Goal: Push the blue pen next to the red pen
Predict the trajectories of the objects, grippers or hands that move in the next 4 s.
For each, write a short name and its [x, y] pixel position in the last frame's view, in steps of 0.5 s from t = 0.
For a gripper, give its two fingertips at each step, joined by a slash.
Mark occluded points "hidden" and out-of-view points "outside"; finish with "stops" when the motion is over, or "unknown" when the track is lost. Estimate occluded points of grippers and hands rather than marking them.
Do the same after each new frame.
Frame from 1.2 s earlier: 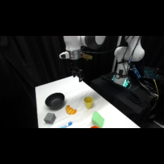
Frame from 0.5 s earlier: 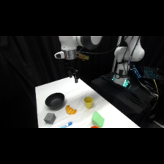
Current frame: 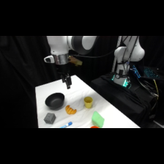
black robot gripper: [64, 82]/[69, 88] [60, 92]/[64, 99] [59, 103]/[63, 111] [60, 109]/[64, 117] [60, 112]/[63, 120] [60, 116]/[63, 124] [61, 120]/[64, 129] [63, 125]/[66, 134] outside

